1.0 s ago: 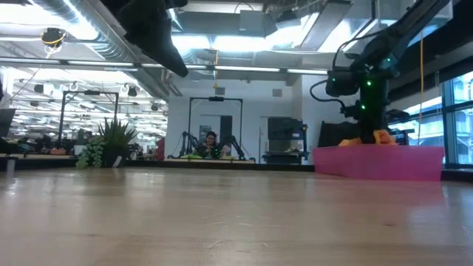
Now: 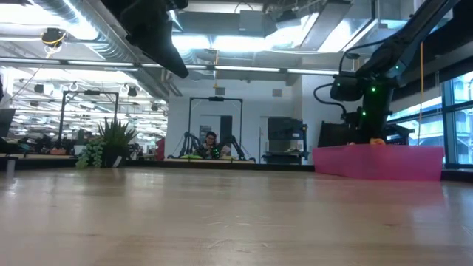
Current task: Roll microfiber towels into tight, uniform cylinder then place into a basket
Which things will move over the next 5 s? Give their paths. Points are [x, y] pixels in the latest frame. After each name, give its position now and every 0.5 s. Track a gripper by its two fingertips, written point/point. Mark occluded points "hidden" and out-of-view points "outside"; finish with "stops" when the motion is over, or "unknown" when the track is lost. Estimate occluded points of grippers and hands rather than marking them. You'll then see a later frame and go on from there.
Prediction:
robot's left gripper: [185, 76]/[186, 75] [185, 76]/[186, 75] [185, 76]/[186, 75] [185, 76]/[186, 75] [185, 76]/[186, 75] [185, 76]/[185, 75] [184, 74]/[184, 73] [184, 74]/[184, 73] [172, 26]/[172, 21] [133, 6]/[132, 4] outside
robot's right gripper: [360, 163]/[364, 163] [359, 164]/[363, 164] [354, 163]/[361, 163] [346, 162]/[364, 163] [348, 154]/[367, 154] [345, 154]/[364, 157] [350, 145]/[370, 147] [338, 130]/[355, 136] [332, 89]/[342, 98] [330, 39]/[331, 43] [333, 12]/[333, 13]

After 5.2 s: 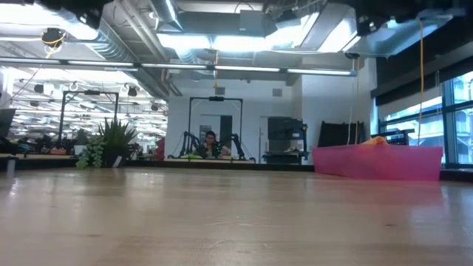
robot's left gripper: outside [104, 28]/[104, 28] [102, 52]/[102, 52] [113, 56]/[112, 56] stops
robot's right gripper: outside [375, 36]/[374, 37] [384, 55]/[383, 55] [385, 69]/[384, 69] [386, 75]/[385, 76] stops

